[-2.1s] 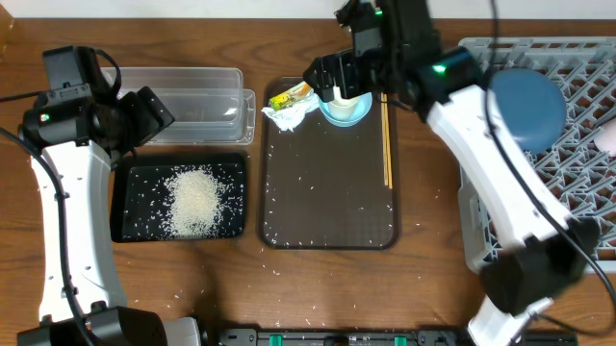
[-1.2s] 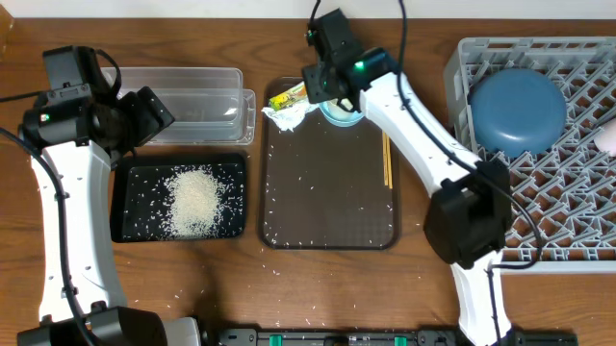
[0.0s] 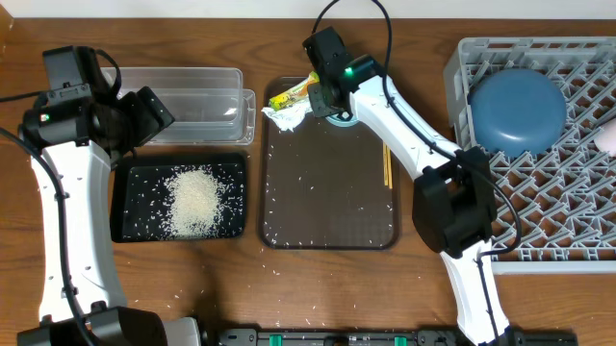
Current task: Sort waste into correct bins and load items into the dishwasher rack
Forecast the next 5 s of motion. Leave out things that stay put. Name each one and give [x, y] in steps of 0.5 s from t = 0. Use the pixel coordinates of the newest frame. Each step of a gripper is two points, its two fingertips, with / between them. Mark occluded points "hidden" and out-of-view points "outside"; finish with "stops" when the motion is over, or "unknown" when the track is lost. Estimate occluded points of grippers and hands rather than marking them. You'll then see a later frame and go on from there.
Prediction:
white cup: hidden hidden hidden [442, 79] [509, 107] [548, 125] [564, 143] [551, 152] [541, 154] [537, 152] [551, 166]
robot's right gripper: [325, 101]/[335, 99] [330, 101]/[330, 101] [341, 63]/[341, 63] [435, 73]/[435, 73] [504, 94]/[504, 94] [570, 111]/[570, 111] [580, 135]/[580, 135] [565, 147]/[565, 147] [557, 150]/[557, 150] [554, 154]/[554, 154] [572, 179]/[572, 179]

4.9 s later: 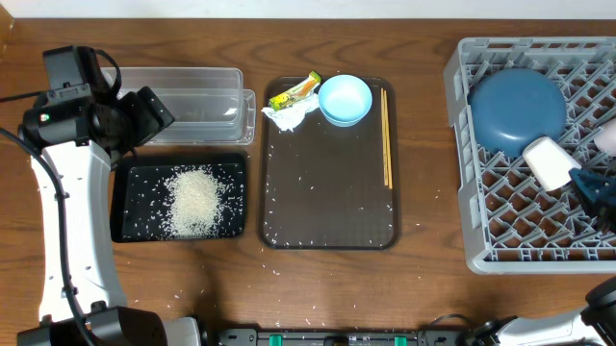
white cup: [551, 163] [551, 178] [555, 186] stops
robot's right gripper: [573, 174]/[573, 174] [577, 184]/[577, 190] [577, 162]/[596, 196] [475, 140]/[501, 151] [374, 161]/[413, 163] [349, 140]/[394, 140] [336, 137]/[380, 135] [335, 116]/[380, 113] [311, 101]/[347, 92] [315, 119]/[348, 109] [327, 148]/[348, 139]

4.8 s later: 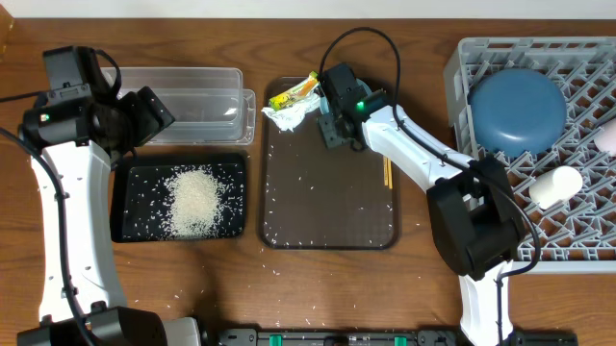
light blue bowl: [346, 102] hidden hidden [356, 139] [365, 126] hidden hidden hidden hidden [592, 116] [598, 132]
robot's right gripper: [328, 133]/[351, 126] [321, 159]/[344, 149] [334, 158]/[336, 157] [326, 148]/[326, 148] [327, 129]/[327, 129] [459, 95]/[459, 95] [580, 92]/[580, 92] outside [612, 70]/[612, 70] [596, 101]/[596, 101] [603, 134]/[603, 134]

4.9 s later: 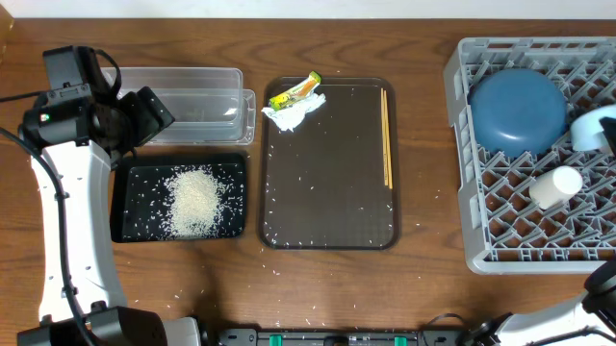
light blue bowl: [599, 129] [597, 146] [597, 157] [597, 159] hidden [597, 159] [597, 159] [597, 159] [597, 160] [597, 162] [584, 172]
robot's right gripper: [606, 124]/[606, 124] [605, 152]/[604, 156] outside [594, 150]/[602, 169] [543, 141]/[557, 152] [575, 104]/[575, 104] [598, 108]/[598, 108] outside outside outside [602, 155]/[603, 155]

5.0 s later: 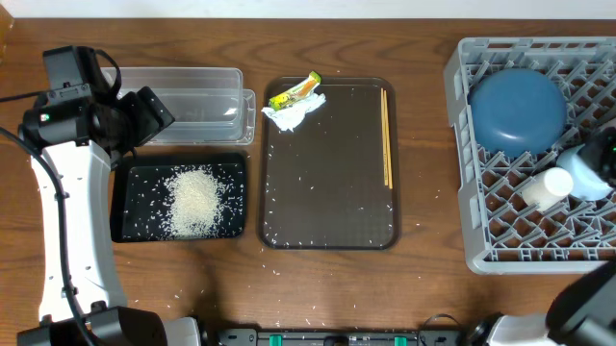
robot's right gripper: [602, 155]/[603, 155] [563, 110]/[595, 144] [439, 152]/[479, 166] [387, 155]/[435, 158] [374, 120]/[401, 123] [365, 133]/[387, 135] [365, 137]/[387, 139] [366, 141]/[387, 142] [358, 142]/[380, 143] [358, 140]/[382, 141] [364, 136]/[388, 138]

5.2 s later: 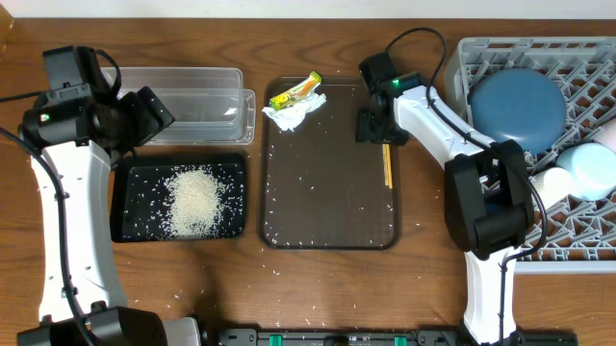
wooden chopstick: [384, 137] [380, 138] [375, 140] [381, 140] [431, 140] [473, 140] [489, 149] hidden hidden hidden hidden
robot's right gripper: [362, 136]/[387, 138] [360, 137]/[384, 139] [365, 141]/[381, 142] [372, 150]/[372, 150] [426, 132]/[426, 132] [481, 140]/[481, 140] [489, 152]/[489, 152] [474, 160]/[501, 162] [443, 159]/[468, 164] [403, 149]/[425, 153] [359, 152]/[390, 153]

